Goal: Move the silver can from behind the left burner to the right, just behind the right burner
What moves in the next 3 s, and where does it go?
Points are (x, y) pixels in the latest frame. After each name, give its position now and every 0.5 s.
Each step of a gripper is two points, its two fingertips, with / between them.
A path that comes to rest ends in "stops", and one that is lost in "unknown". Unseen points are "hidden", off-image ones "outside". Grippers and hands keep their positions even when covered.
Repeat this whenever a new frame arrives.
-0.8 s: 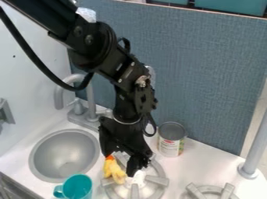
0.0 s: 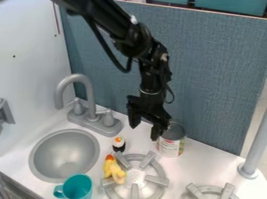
silver can with label: (171, 139) (171, 139) (172, 139) (172, 140) (186, 144) (211, 153) (223, 157)
black robot gripper: (133, 127)/(154, 140) (135, 126)/(153, 136) (135, 124)/(152, 135) (134, 122)/(151, 133) (146, 129)/(161, 141) (171, 147)/(188, 163) (178, 153)/(197, 171)

